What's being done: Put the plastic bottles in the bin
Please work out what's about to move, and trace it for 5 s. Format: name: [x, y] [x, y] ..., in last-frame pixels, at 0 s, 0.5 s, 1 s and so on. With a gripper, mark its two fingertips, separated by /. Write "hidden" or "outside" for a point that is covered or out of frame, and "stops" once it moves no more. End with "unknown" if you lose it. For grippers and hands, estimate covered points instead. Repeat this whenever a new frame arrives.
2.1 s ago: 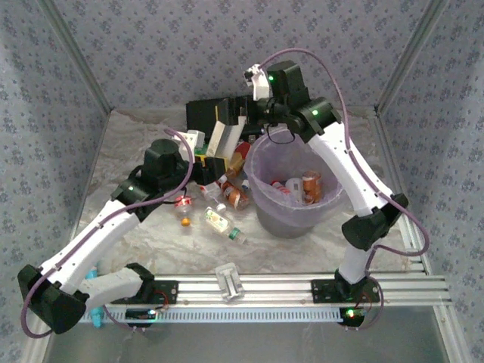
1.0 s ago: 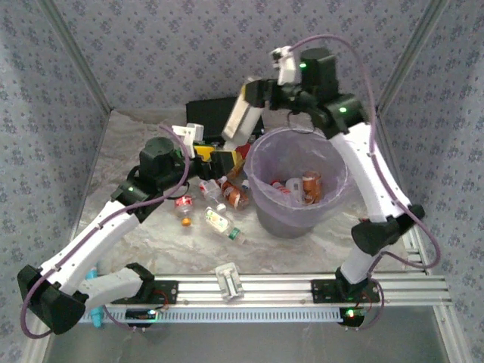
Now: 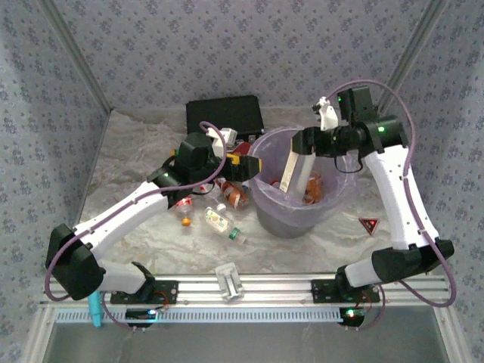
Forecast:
white bottle with cream label: [298, 170] [289, 181] [275, 182] [274, 181] [276, 174] [285, 172] [293, 169] stops
clear bottle with red and white label: [209, 188] [209, 188] [209, 188] [209, 188] [209, 188] [209, 188] [209, 188] [209, 188] [209, 188] [207, 185] [208, 165]
small bottle with red label and yellow cap: [184, 206] [184, 206] [184, 206] [184, 206] [184, 206] [184, 206] [184, 206] [182, 207] [174, 211] [170, 213] [168, 214]
grey bin with purple liner: [300, 183] [299, 184] [299, 184] [297, 182] [296, 177] [306, 177] [315, 176] stops
robot's left gripper: [240, 160]/[260, 163] [242, 161]/[261, 164] [242, 161]/[261, 164] [245, 162]/[263, 165] [249, 162]/[268, 165] [247, 160]/[268, 164] [183, 150]/[207, 143] [179, 172]/[201, 162] [199, 196]/[219, 187] [204, 199]/[219, 192] [204, 170]/[219, 165]
robot's right gripper: [293, 147]/[307, 148] [280, 166]/[294, 167] [284, 158]/[302, 159] [273, 177]/[282, 177] [282, 168]/[293, 170] [308, 170]/[322, 172] [304, 150]/[325, 153] [307, 148]/[328, 149] [308, 150]/[330, 151] [308, 150]/[330, 151] [302, 138]/[323, 139]

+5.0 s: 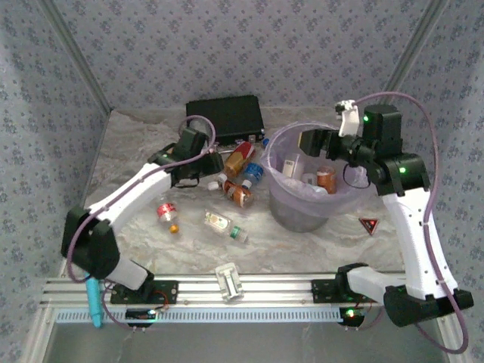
clear bottle with red and white label: [208, 165] [222, 142] [239, 144] [245, 140] [269, 120] [318, 123] [308, 160] [305, 173] [307, 180] [311, 189] [311, 190]
robot's left gripper: [204, 169]/[219, 164] [224, 161]/[234, 163] [242, 164]/[248, 167] [240, 161]/[252, 167] [233, 162]/[247, 168] [233, 165]/[248, 170] [236, 168]/[252, 173] [236, 168]/[252, 173] [222, 173]/[242, 174] [182, 186]/[206, 179] [159, 217]/[184, 204]
robot's right gripper: [301, 137]/[322, 138] [242, 130]/[263, 125] [228, 127]/[246, 124] [233, 122]/[244, 121] [265, 92]/[277, 91] [320, 98]/[334, 99] [305, 143]/[317, 147] [297, 156]/[315, 163] [303, 149]/[322, 153] [298, 156]/[312, 159] [301, 150]/[324, 155]

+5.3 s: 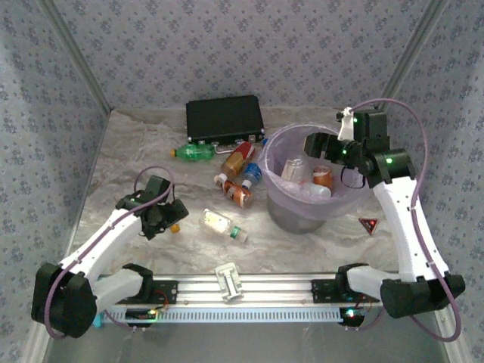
small bottle with red label and yellow cap: [168, 214] [169, 213] [172, 201] [187, 185] [210, 168] [233, 152] [254, 147] [273, 151] [293, 154] [295, 163] [284, 169]
robot's left gripper: [158, 229]/[181, 214] [163, 223]/[178, 211] [165, 214]/[178, 206] [195, 176]/[205, 170] [231, 161]/[239, 161] [239, 155]/[247, 157] [237, 154]/[250, 157] [222, 161]/[238, 162] [206, 186]/[224, 182] [205, 191]/[223, 186] [206, 192]/[224, 187]
robot's right gripper: [309, 144]/[331, 149] [310, 141]/[333, 145] [307, 139]/[328, 144] [266, 131]/[284, 129] [230, 136]/[247, 133] [228, 135]/[242, 135] [232, 129]/[244, 129] [286, 99]/[299, 99] [300, 128]/[315, 131] [283, 148]/[297, 151] [289, 139]/[308, 143]

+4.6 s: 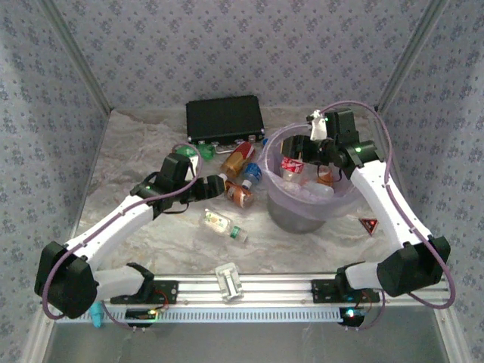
small bottle with red label and yellow cap: [293, 165] [282, 169] [282, 176] stops
clear bottle with pale label and green neck band: [224, 225] [224, 225] [224, 225] [224, 225] [224, 226] [224, 225] [224, 214] [225, 186] [227, 159] [235, 138] [252, 125]
robot's left gripper: [205, 191]/[223, 186] [206, 192]/[224, 187] [199, 204]/[218, 196] [200, 227]/[220, 213] [209, 230]/[224, 209] [213, 228]/[222, 213] [208, 211]/[217, 199] [208, 164]/[217, 157] [216, 145]/[223, 138] [220, 138]/[225, 131] [216, 142]/[226, 128]
robot's right gripper: [283, 148]/[297, 152] [291, 140]/[309, 143] [285, 155]/[296, 157] [296, 151]/[309, 153] [307, 149]/[320, 152] [309, 150]/[323, 152] [309, 142]/[323, 144] [267, 135]/[285, 130] [226, 156]/[244, 147] [224, 150]/[235, 146] [230, 144]/[240, 141]

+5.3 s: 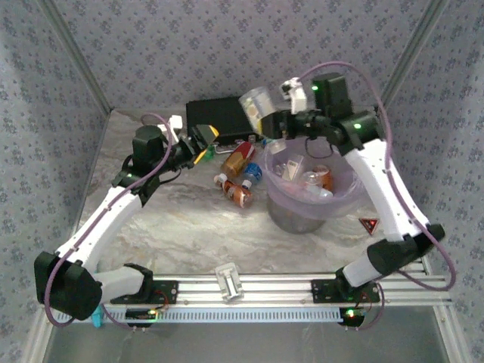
clear bottle with pale label and green neck band: [263, 117] [309, 141] [311, 160] [306, 164] [308, 172] [309, 180] stops
robot's left gripper: [206, 149]/[217, 133] [203, 165]/[219, 152] [203, 178]/[221, 168] [209, 188]/[227, 179] [211, 190]/[229, 180] [215, 197]/[233, 188] [213, 179]/[233, 175] [174, 151]/[198, 148] [179, 144]/[201, 146] [183, 151]/[202, 157] [184, 164]/[197, 168]
robot's right gripper: [259, 126]/[271, 124] [302, 146]/[316, 147] [305, 164]/[319, 165] [297, 165]/[315, 166] [300, 158]/[314, 158] [294, 163]/[306, 163] [310, 146]/[332, 147] [313, 157]/[336, 160] [318, 159]/[341, 162] stops

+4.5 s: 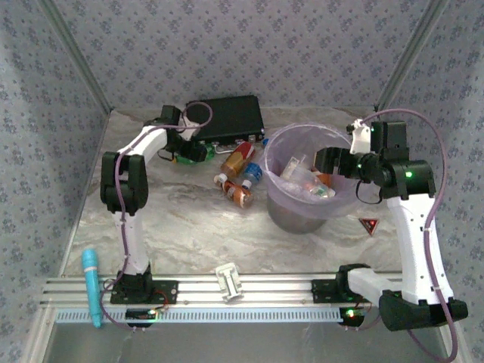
green bottle with yellow cap: [194, 154] [197, 157] [196, 151] [201, 139] [222, 139] [226, 139] [235, 135] [269, 123] [315, 142] [325, 161] [315, 174]
robot's left gripper: [183, 151]/[202, 157] [184, 164]/[198, 168] [184, 162]/[196, 165] [187, 154]/[198, 155] [216, 156]/[227, 158] [223, 155]/[232, 157] [221, 153]/[236, 157] [208, 156]/[227, 159] [206, 170]/[227, 171] [206, 172]/[228, 172] [210, 171]/[231, 171]
robot's right gripper: [318, 159]/[342, 162] [319, 159]/[342, 162] [317, 158]/[340, 161] [295, 140]/[313, 141] [244, 127]/[263, 124] [226, 131]/[242, 130] [227, 128]/[239, 127] [279, 107]/[292, 106] [330, 126]/[348, 125] [309, 154]/[324, 148] [303, 163]/[317, 157]

